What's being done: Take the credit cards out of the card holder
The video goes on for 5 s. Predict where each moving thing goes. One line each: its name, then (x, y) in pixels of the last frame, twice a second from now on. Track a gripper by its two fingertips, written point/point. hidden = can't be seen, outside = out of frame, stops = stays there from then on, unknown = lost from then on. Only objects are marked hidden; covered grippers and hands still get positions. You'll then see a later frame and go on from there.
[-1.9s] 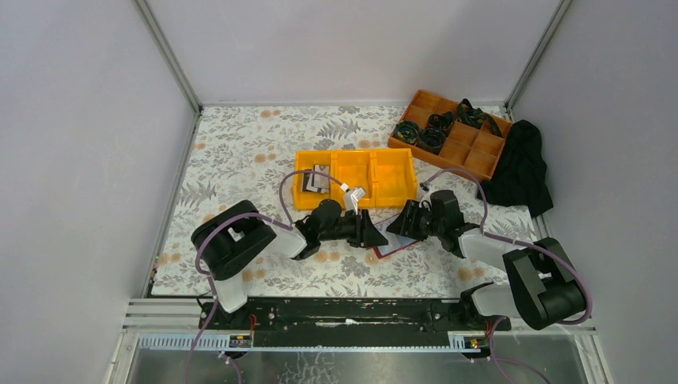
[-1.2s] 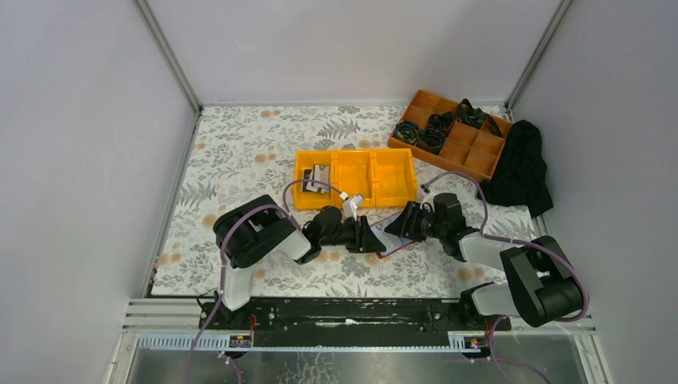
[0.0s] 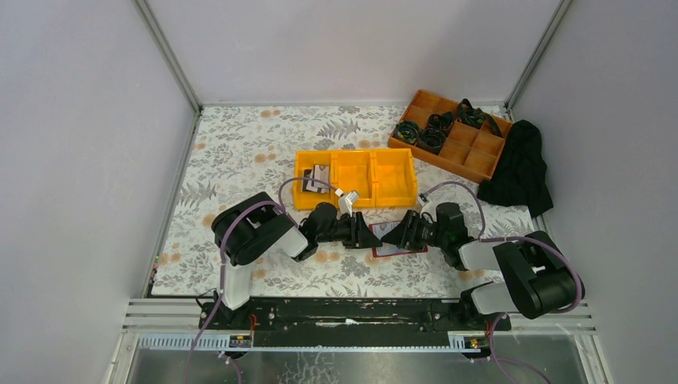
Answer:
red card holder: (399, 238) (399, 237) (392, 233) (387, 232) stops
white credit card: hidden hidden (399, 227) (397, 223) (392, 217) (390, 216) (389, 216) (367, 204) (333, 185) (316, 176) (318, 179)
robot's left gripper: (377, 240)/(381, 240) (376, 240)/(381, 240) (369, 233)/(373, 232) (367, 233)/(371, 233) (368, 229)/(372, 229) (378, 225)/(380, 226) (384, 224)/(384, 224) (348, 196)/(348, 196) (319, 166)/(319, 166) (313, 181)/(313, 181) (322, 175)/(322, 175)
robot's right gripper: (381, 238)/(388, 241) (380, 237)/(386, 240) (387, 233)/(392, 235) (396, 233)/(396, 233) (391, 223)/(391, 223) (389, 223)/(389, 223) (389, 225)/(389, 225) (398, 212)/(403, 213) (390, 217)/(394, 218) stops

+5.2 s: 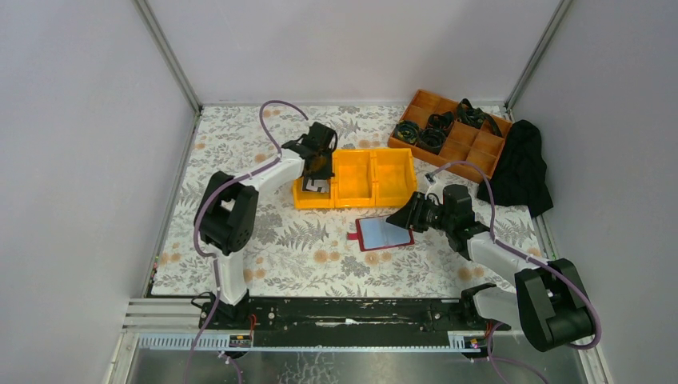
white credit card: (318, 180) (329, 180) stops
robot's left gripper: (326, 176)/(326, 176) (327, 178)/(338, 178) (324, 184)/(335, 184) (363, 224)/(367, 224) stops
robot's right gripper: (387, 219)/(391, 220) (387, 219)/(391, 220) (386, 221)/(393, 223) (386, 227)/(392, 228) (383, 228)/(389, 230) (374, 230)/(381, 232) (378, 233)/(378, 233) (387, 221)/(398, 223) (391, 227)/(401, 229) (385, 225)/(394, 227) (375, 231)/(384, 232)

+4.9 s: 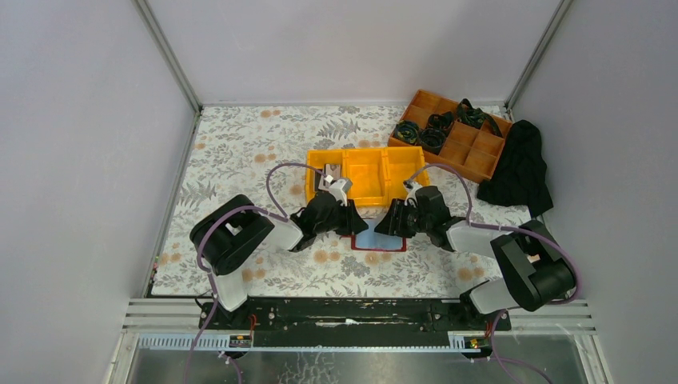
robot's left gripper: (365, 224)/(368, 225) (363, 224)/(368, 225) (360, 226)/(367, 226) (366, 225)/(373, 225) (375, 230)/(381, 231) (357, 223)/(365, 223) (353, 227)/(361, 228) (358, 229)/(365, 230) (355, 228)/(362, 229) (359, 231)/(367, 232) (366, 233)/(373, 234)

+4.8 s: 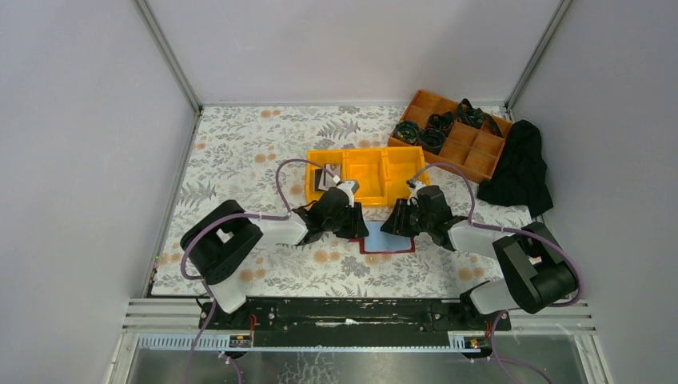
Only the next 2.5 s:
robot's left gripper: (361, 232)/(369, 233) (367, 234)/(373, 235) (383, 227)/(384, 227) (388, 226)/(388, 226) (365, 214)/(382, 217) (324, 202)/(347, 205)
robot's right gripper: (381, 228)/(388, 229) (382, 228)/(388, 229) (381, 227)/(387, 228) (385, 227)/(391, 228) (389, 214)/(410, 215) (404, 211)/(428, 211)

